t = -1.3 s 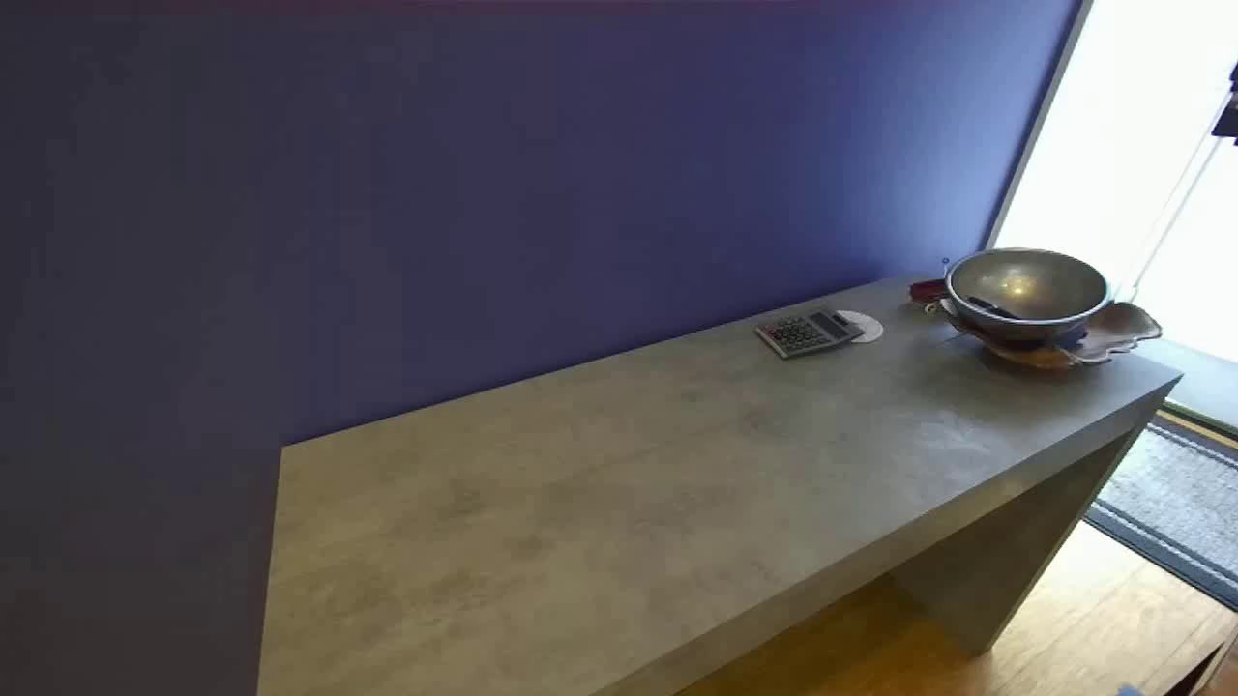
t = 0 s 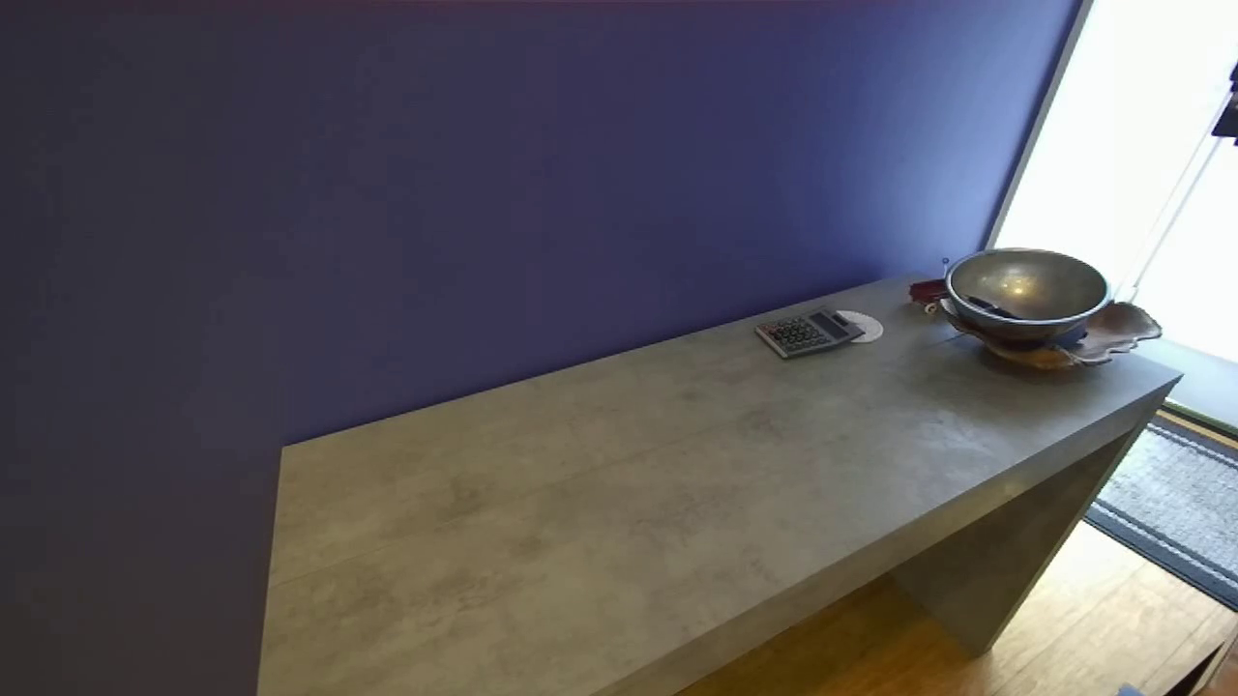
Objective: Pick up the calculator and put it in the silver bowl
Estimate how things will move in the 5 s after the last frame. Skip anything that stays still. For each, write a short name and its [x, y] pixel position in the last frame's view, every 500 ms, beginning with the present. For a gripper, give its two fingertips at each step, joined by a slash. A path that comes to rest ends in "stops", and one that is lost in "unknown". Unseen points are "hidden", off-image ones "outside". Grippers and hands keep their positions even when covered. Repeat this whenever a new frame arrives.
gripper: outside/[1225, 138] [1131, 156]/[1102, 149] [1001, 206]/[949, 208] [993, 199]/[941, 195] [949, 216]/[911, 188] [941, 224]/[906, 192] [925, 262]/[891, 236] [883, 303]/[851, 286] [881, 308]/[848, 291] [856, 323]/[827, 302] [842, 333]/[823, 319]

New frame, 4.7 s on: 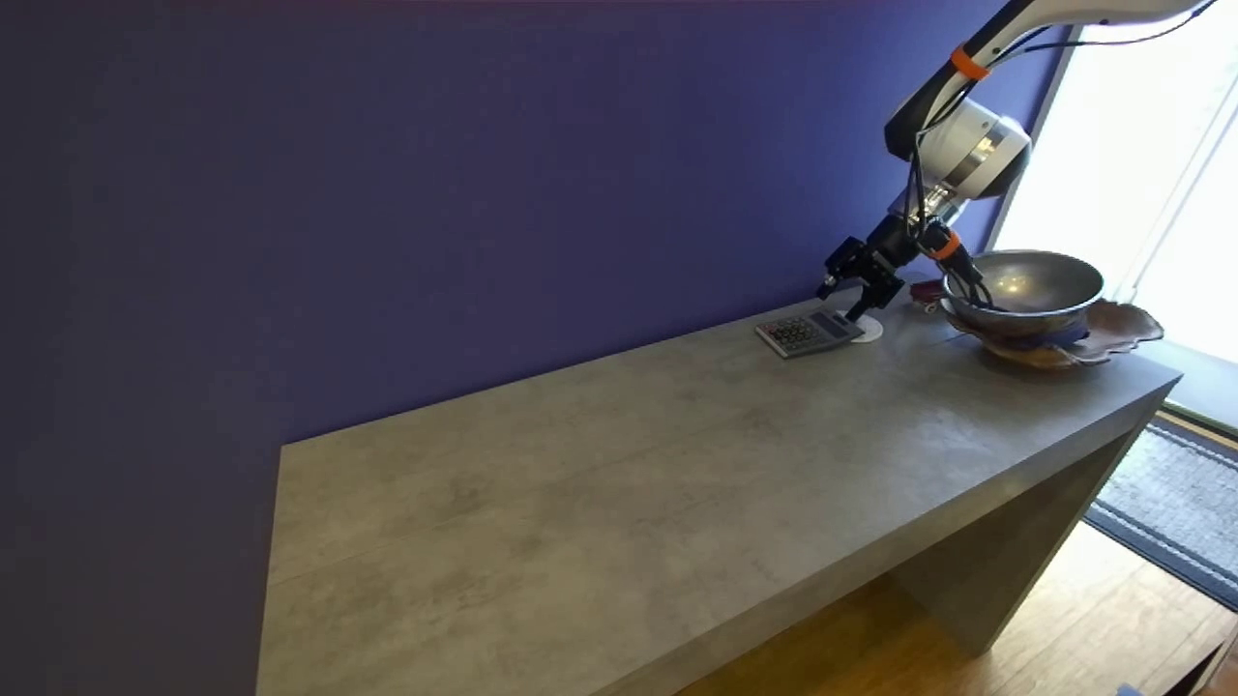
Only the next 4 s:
grey calculator: [809, 333] [800, 335] [815, 318] [842, 291] [909, 249] [942, 233] [997, 246] [1040, 253] [1037, 286]
gripper: [850, 322]/[822, 302] [840, 335]/[826, 325] [834, 321]/[831, 316] [863, 292]/[860, 287] [951, 242]/[949, 236] [986, 227]/[984, 221] [1048, 233]/[1045, 228] [1090, 236]/[1086, 232] [1080, 255]/[1066, 242]

